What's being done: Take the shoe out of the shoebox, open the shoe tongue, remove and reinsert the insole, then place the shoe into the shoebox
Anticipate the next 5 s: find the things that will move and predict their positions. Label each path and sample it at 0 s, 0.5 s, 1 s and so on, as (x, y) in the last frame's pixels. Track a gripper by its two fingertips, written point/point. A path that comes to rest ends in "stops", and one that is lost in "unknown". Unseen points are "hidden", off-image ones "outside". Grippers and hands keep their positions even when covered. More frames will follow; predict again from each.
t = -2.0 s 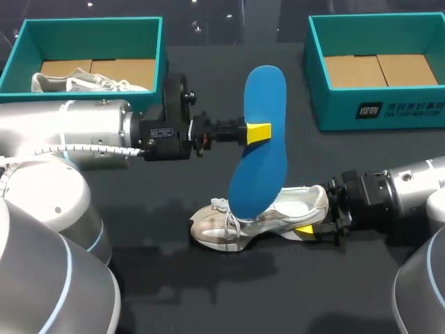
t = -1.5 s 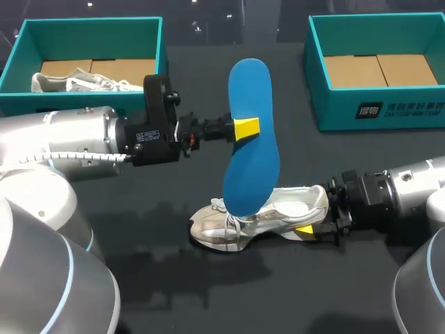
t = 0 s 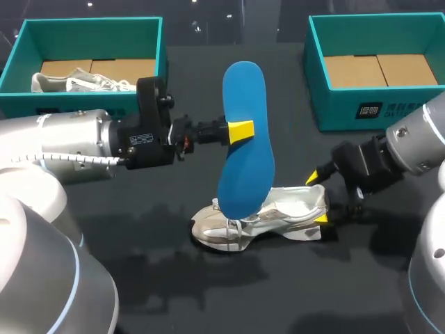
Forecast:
white and beige sneaker: (259, 219) (259, 219) (259, 219) (259, 219) (259, 219) (259, 219) (259, 219) (258, 217) (257, 212) (260, 208) (262, 208)
robot's right gripper: (315, 224)/(309, 191) (318, 221)/(313, 190) (327, 208)/(324, 178) (319, 208)/(317, 178) (303, 206)/(301, 175) (291, 208)/(289, 178) (284, 210)/(282, 188) (281, 204)/(281, 201) (282, 202)/(282, 201) (286, 198)/(286, 196) (282, 202)/(283, 201)

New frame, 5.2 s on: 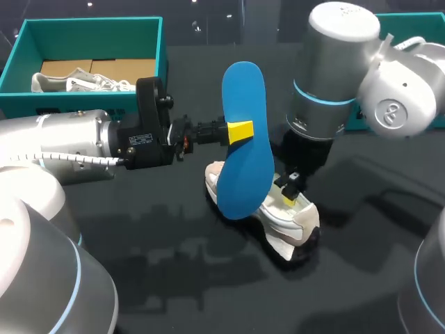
blue and black insole: (246, 143) (246, 143) (246, 143) (246, 143) (246, 143) (246, 143) (243, 128) (238, 104) (234, 94) (232, 94) (230, 102)
robot's left gripper: (252, 128)/(252, 128) (252, 128)/(252, 128) (252, 128)/(252, 128) (252, 128)/(252, 128) (252, 128)/(252, 128) (252, 128)/(252, 128) (252, 126)/(253, 127) (244, 95)/(244, 98) (241, 99)/(241, 102) (239, 100)/(238, 103) (241, 108)/(240, 111)
robot's right gripper: (288, 206)/(289, 205) (289, 208)/(290, 208) (284, 215)/(286, 215) (281, 220)/(282, 220) (277, 223)/(282, 223) (268, 211)/(298, 210) (272, 201)/(305, 204) (284, 168)/(310, 182) (290, 158)/(315, 175) (297, 118)/(315, 144) (299, 118)/(315, 145)

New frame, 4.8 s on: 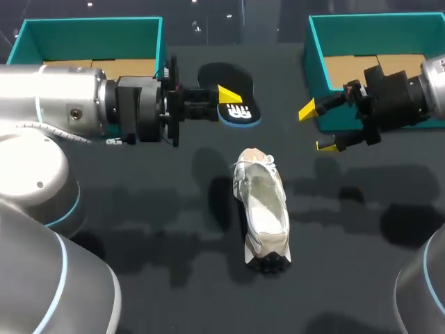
blue and black insole: (230, 94) (230, 113) (232, 119) (245, 118) (255, 117) (262, 116) (268, 116) (270, 114) (272, 115) (271, 130) (268, 135)
robot's left gripper: (241, 103)/(240, 105) (240, 126)/(240, 128) (243, 133)/(243, 135) (252, 133)/(252, 134) (265, 132)/(265, 134) (272, 131)/(272, 132) (278, 130)/(278, 132) (281, 131)/(281, 132) (281, 127)/(279, 135) (247, 106)/(239, 141) (233, 102)/(223, 138)
robot's right gripper: (299, 119)/(315, 146) (303, 103)/(313, 134) (300, 99)/(309, 131) (286, 100)/(292, 130) (275, 104)/(278, 122) (270, 107)/(272, 119) (266, 111)/(267, 118) (264, 115)/(265, 120) (265, 117)/(265, 119) (268, 131)/(268, 133) (263, 137)/(263, 139)

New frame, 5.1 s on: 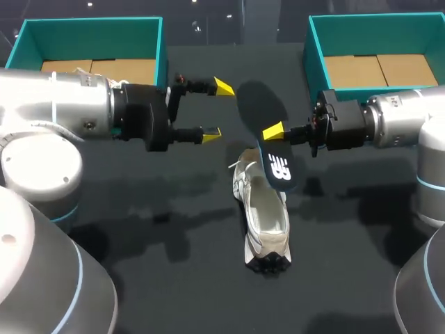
blue and black insole: (268, 135) (265, 145) stops
robot's left gripper: (231, 96)/(220, 132) (231, 73)/(208, 108) (241, 60)/(210, 94) (264, 54)/(223, 81) (289, 49)/(245, 67) (305, 62)/(260, 70) (306, 67)/(262, 69) (291, 63)/(245, 72) (264, 68)/(220, 86) (256, 71)/(216, 97) (248, 73)/(215, 102)
robot's right gripper: (263, 137)/(263, 139) (260, 148)/(260, 150) stops

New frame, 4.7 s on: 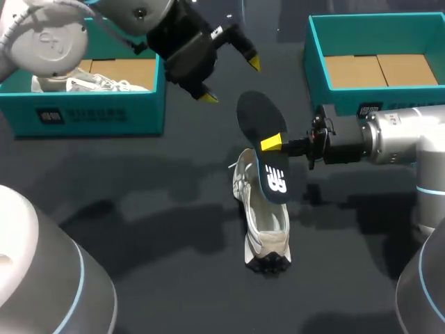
blue and black insole: (266, 145) (266, 145) (265, 146) (265, 146) (263, 146) (262, 146) (260, 144) (258, 142) (260, 141) (260, 141) (252, 143)
robot's left gripper: (254, 70)/(218, 98) (238, 81)/(207, 110) (219, 89)/(198, 121) (221, 102)/(205, 132) (223, 105)/(214, 134) (238, 114)/(235, 142) (254, 120)/(252, 135) (262, 124)/(260, 134) (265, 129)/(265, 132) (264, 128)/(264, 130) (250, 128)/(250, 130)
robot's right gripper: (260, 148)/(260, 150) (260, 148)/(260, 150) (260, 148)/(260, 150) (261, 148)/(261, 150) (261, 148)/(261, 150) (259, 147)/(258, 148) (254, 146)/(253, 147) (251, 144)/(251, 145) (253, 143)/(253, 144) (262, 139)/(261, 149) (287, 137)/(283, 157)

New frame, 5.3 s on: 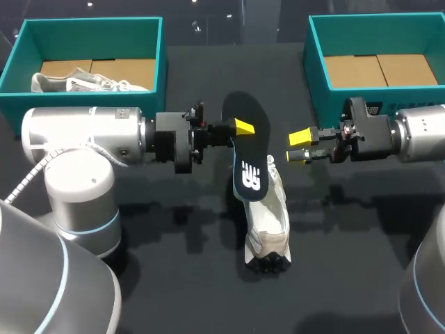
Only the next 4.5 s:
blue and black insole: (248, 145) (242, 145) (243, 152) (251, 169) (254, 187) (256, 211) (255, 220) (257, 229) stops
robot's left gripper: (253, 133)/(253, 135) (241, 132)/(241, 135) (247, 140)/(247, 143) (256, 157)/(256, 160) (262, 177)/(262, 180) (261, 201)/(261, 203) (262, 212)/(262, 215) (263, 219)/(263, 222) stops
robot's right gripper: (288, 142)/(285, 157) (310, 158)/(311, 155) (316, 169)/(319, 155) (333, 196)/(336, 168) (329, 215)/(329, 180) (319, 235)/(317, 199) (307, 241)/(304, 205) (299, 243)/(296, 208) (294, 242)/(293, 208) (294, 244)/(293, 209)

